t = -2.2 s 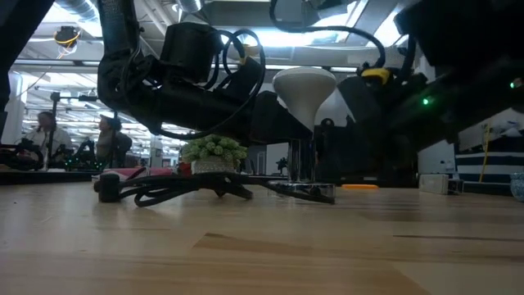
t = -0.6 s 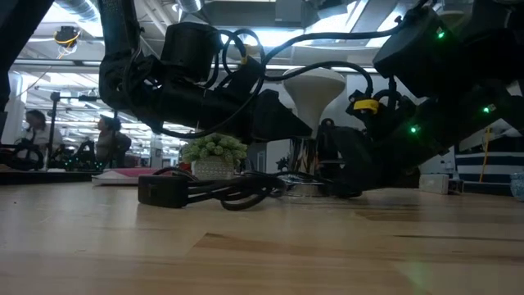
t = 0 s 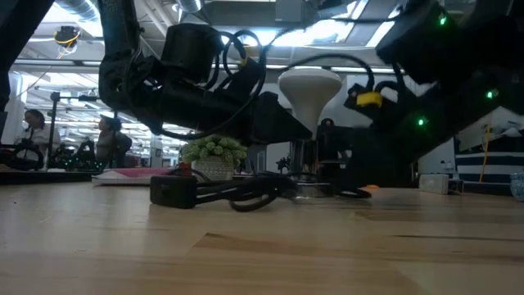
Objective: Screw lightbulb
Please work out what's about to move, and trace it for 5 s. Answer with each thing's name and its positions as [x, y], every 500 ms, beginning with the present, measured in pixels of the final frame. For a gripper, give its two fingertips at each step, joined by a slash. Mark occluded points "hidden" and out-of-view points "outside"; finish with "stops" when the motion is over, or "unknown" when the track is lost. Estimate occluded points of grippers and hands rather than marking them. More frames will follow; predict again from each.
white light bulb: [309, 99] [307, 98] [307, 98] [309, 100] [309, 100] [309, 100] [308, 101] [308, 101] [310, 108] stops
black power cord with switch: [246, 190] [245, 190] [245, 190] [278, 192] [288, 193] [288, 193] [307, 192] [325, 191] [314, 189] [306, 188] [306, 188]
robot's left gripper: [305, 138]/[313, 137] [305, 139]/[313, 137] [305, 138]/[313, 137] [304, 139]/[313, 137] [305, 139]/[313, 137] [305, 138]/[313, 137] [305, 138]/[313, 137] [305, 138]/[313, 137] [305, 139]/[313, 138] [305, 138]/[313, 136] [306, 127]/[314, 121]
robot's right gripper: [333, 176]/[334, 176] [336, 155]/[337, 155] [334, 162]/[335, 162] [351, 182]/[352, 182] [349, 176]/[350, 176] [346, 152]/[347, 151] [360, 184]/[361, 184] [361, 187]/[362, 186] [352, 181]/[353, 181] [345, 176]/[347, 176] [343, 127]/[344, 127]

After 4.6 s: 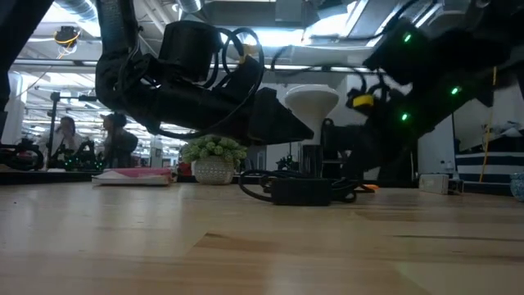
robot's left gripper: [306, 137]/[314, 135] [303, 107]/[311, 99] [231, 86]/[235, 78] [202, 81]/[206, 70] [202, 81]/[205, 70] [209, 42]/[212, 30] [136, 40]/[136, 27] [173, 90]/[174, 78] [208, 104]/[212, 95] [267, 136]/[273, 130] [302, 140]/[308, 135]
robot's right gripper: [344, 167]/[345, 167] [345, 105]/[346, 106] [352, 43]/[352, 45] [349, 37]/[349, 38] [350, 30]/[350, 35] [348, 18]/[351, 37] [391, 10]/[389, 26] [401, 72]/[399, 89] [396, 88]/[398, 104] [396, 95]/[398, 109] [397, 95]/[399, 110]

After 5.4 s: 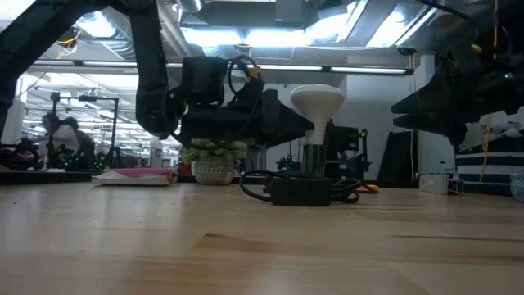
white light bulb: [317, 111] [319, 111] [320, 111] [322, 111] [324, 111] [312, 111] [305, 111] stops
robot's left gripper: [310, 132]/[315, 127] [317, 140]/[324, 136] [317, 140]/[323, 136] [318, 140]/[323, 136] [318, 144]/[323, 140] [305, 148]/[310, 143] [297, 147]/[301, 143] [296, 146]/[304, 139] [292, 145]/[302, 139] [270, 150]/[279, 142] [270, 108]/[274, 95]
robot's right gripper: [396, 98]/[398, 112] [393, 116]/[397, 129] [376, 117]/[383, 128] [368, 146]/[378, 156] [375, 167]/[388, 177] stops

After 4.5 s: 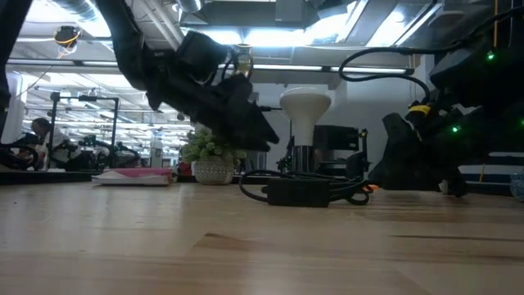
white light bulb: [305, 113] [305, 113] [305, 113] [307, 113] [312, 113] stops
chrome lamp base: [303, 173] [303, 173] [303, 173] [305, 173] [311, 173] stops
robot's left gripper: [270, 150]/[279, 142] [270, 108]/[274, 95] [295, 144]/[302, 132] [291, 147]/[300, 136] [309, 145]/[318, 137] [313, 142]/[321, 136] [315, 142]/[323, 135] [314, 141]/[323, 136] [313, 141]/[322, 135] [314, 148]/[324, 142] [323, 139]/[332, 132]
robot's right gripper: [373, 169]/[387, 179] [371, 167]/[384, 178] [370, 166]/[383, 177] [358, 159]/[370, 169] [349, 151]/[361, 161] stops

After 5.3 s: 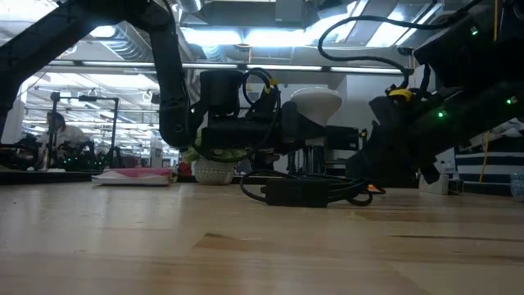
white light bulb: [316, 113] [318, 112] [319, 111] [321, 111] [322, 109] stops
black power cord with switch: [309, 189] [354, 190] [398, 190] [442, 191] [447, 190] stops
robot's left gripper: [324, 138]/[330, 133] [328, 139]/[334, 135] [332, 142]/[337, 137] [333, 145]/[339, 141] [336, 145]/[342, 140] stops
robot's right gripper: [349, 158]/[361, 168] [359, 174]/[373, 182] [358, 178]/[373, 185] [359, 178]/[374, 184] [342, 165]/[356, 170] [347, 175]/[361, 180] [361, 169]/[373, 177] [362, 183]/[377, 188] [357, 182]/[372, 186] [356, 181]/[371, 185] [351, 176]/[366, 180]

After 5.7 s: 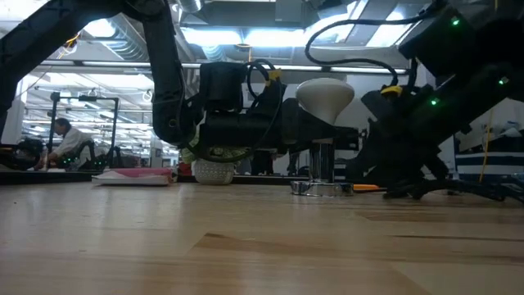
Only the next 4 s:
robot's right gripper: [354, 161]/[368, 171] [323, 163]/[338, 176] [327, 169]/[343, 179] [343, 174]/[360, 180] [348, 165]/[365, 169] [348, 161]/[364, 165] [344, 136]/[359, 147] [344, 173]/[361, 182] [353, 178]/[371, 186]

